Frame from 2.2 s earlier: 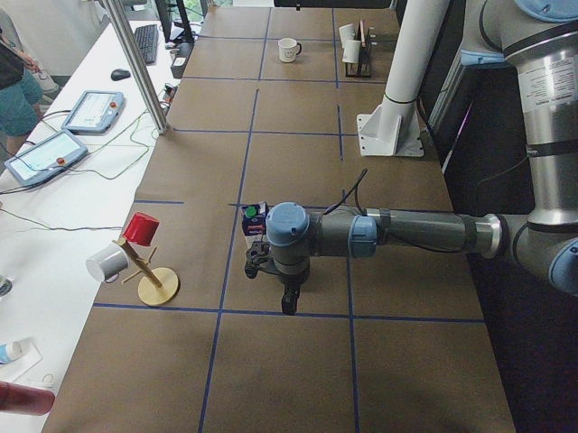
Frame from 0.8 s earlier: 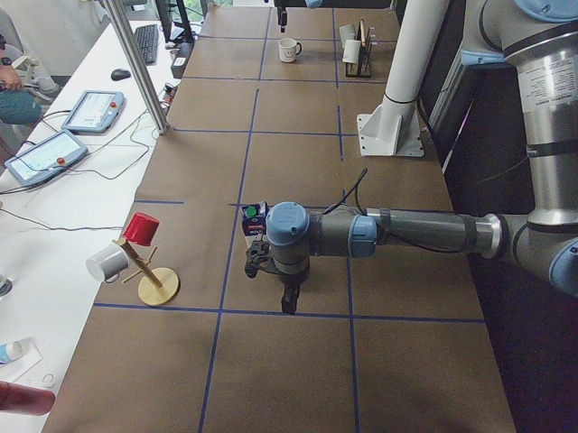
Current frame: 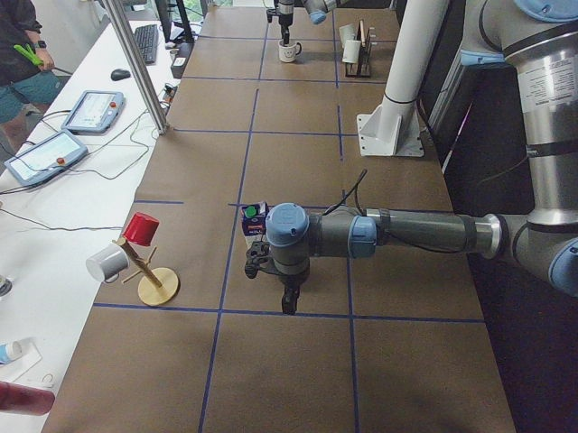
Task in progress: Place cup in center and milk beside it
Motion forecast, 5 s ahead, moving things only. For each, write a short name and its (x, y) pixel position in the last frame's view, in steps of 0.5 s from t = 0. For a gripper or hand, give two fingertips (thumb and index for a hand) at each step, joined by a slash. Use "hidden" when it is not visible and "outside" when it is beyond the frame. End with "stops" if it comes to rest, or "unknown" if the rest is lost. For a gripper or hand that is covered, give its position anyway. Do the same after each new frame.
white mug: (288, 51) (279, 60) (269, 70) (262, 81) (265, 98) (268, 115) (268, 120) stops
person's hand: (42, 63)/(48, 70) (43, 63)/(49, 70) (44, 64)/(50, 70) (44, 65)/(50, 71) (38, 67)/(46, 73) (32, 69)/(41, 74) (30, 68)/(39, 74) (30, 66)/(39, 72) (30, 65)/(38, 71) (29, 68)/(38, 73) (27, 70)/(37, 74)
robot's left gripper: (293, 309)/(300, 278) (293, 309)/(300, 278) (292, 308)/(299, 277) (291, 307)/(299, 276) (291, 306)/(298, 275) (291, 306)/(299, 275) (291, 307)/(298, 276) (270, 292)/(280, 262) (252, 279)/(265, 251) (242, 264)/(254, 236) (248, 232)/(251, 206)
robot's right gripper: (286, 50)/(284, 43) (285, 50)/(284, 48) (272, 51)/(272, 51) (261, 81)/(261, 80) (266, 108)/(266, 108) (270, 115)/(271, 114) (260, 100)/(264, 92) (250, 50)/(253, 40) (263, 14)/(261, 5) (289, 6)/outside (294, 4)/outside

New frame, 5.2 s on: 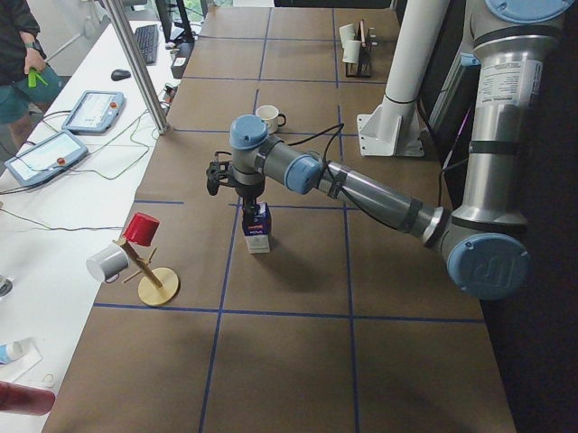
blue and white milk carton: (256, 228) (256, 228) (256, 228) (255, 226) (251, 220) (254, 191) (259, 157) (264, 124) (261, 125) (258, 126) hidden
person's hand: (27, 70)/(37, 74) (32, 70)/(42, 74) (37, 70)/(46, 74) (40, 71)/(49, 74) (41, 71)/(49, 76) (43, 72)/(50, 76) (44, 72)/(51, 76) (45, 73)/(52, 77) (43, 72)/(50, 77) stops
robot's left gripper: (249, 226)/(251, 200) (251, 222)/(250, 198) (252, 228)/(251, 205) (250, 233)/(250, 210) (246, 221)/(247, 209) (240, 180)/(240, 170) (250, 129)/(250, 121) (259, 117)/(259, 110) (259, 119)/(259, 111) (260, 116)/(260, 102) (257, 109)/(260, 94)

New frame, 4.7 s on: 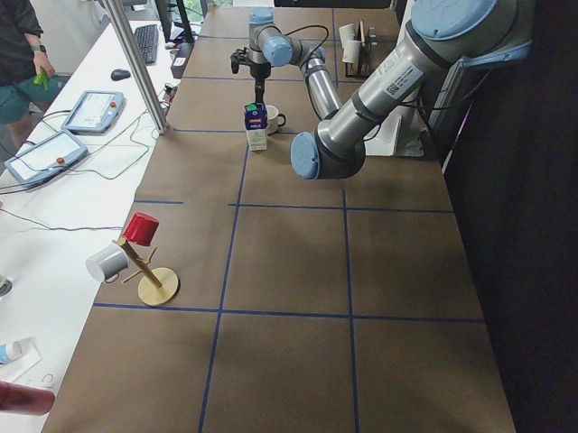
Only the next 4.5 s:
person's hand: (39, 71)/(47, 77) (41, 72)/(50, 77) (44, 73)/(52, 78) (41, 76)/(46, 82) (32, 82)/(33, 89) (22, 88)/(19, 95) (20, 82)/(16, 88) (26, 57)/(29, 63) (22, 77)/(21, 84) (16, 99)/(11, 106)
robot's left gripper: (260, 110)/(261, 96) (253, 122)/(259, 107) (242, 180)/(255, 161) (270, 254)/(280, 227) (289, 301)/(297, 272) (292, 320)/(300, 289) (293, 324)/(300, 293) stops

